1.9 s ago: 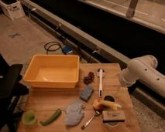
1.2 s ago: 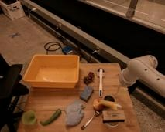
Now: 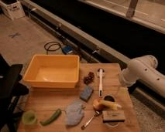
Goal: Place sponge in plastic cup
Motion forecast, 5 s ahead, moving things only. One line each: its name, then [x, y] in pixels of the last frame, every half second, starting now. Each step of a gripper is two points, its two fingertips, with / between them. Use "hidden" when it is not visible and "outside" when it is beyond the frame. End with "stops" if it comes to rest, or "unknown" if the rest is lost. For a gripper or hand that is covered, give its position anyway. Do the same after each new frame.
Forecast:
robot's right gripper: [117, 95]/[116, 77] [116, 94]/[114, 76] [107, 92]/[102, 75] [99, 93]/[90, 78] [96, 94]/[84, 81] [95, 94]/[83, 81] [88, 95]/[76, 83] [90, 97]/[78, 86] [90, 98]/[79, 87] [90, 99]/[79, 88] [88, 98]/[82, 92]

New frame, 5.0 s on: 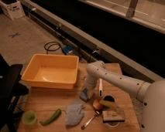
blue-gray sponge: [86, 94] [86, 93] [85, 87] [75, 83] [66, 81] [64, 81] [53, 84] [39, 89] [36, 94] [34, 97] [32, 100]
robot's right gripper: [88, 98]/[82, 92] [85, 94]/[85, 93] [86, 88]/[85, 87] [77, 82]/[76, 81] [65, 82]/[65, 81] [65, 82]/[65, 81] [55, 83]/[54, 82] [41, 89]/[39, 89] [35, 98]/[33, 97] [33, 100]/[32, 100] [33, 100]/[32, 100]

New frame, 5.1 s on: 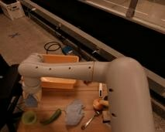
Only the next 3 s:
blue-gray sponge: [31, 100] [22, 107] [22, 115] [22, 120] [24, 118] [26, 117] [27, 116]
robot's right gripper: [32, 101]/[30, 101] [22, 108]/[21, 108] [21, 116]/[19, 116] [24, 122]/[16, 121] [32, 122]/[11, 120] [35, 119]/[12, 117] [38, 116]/[14, 113]

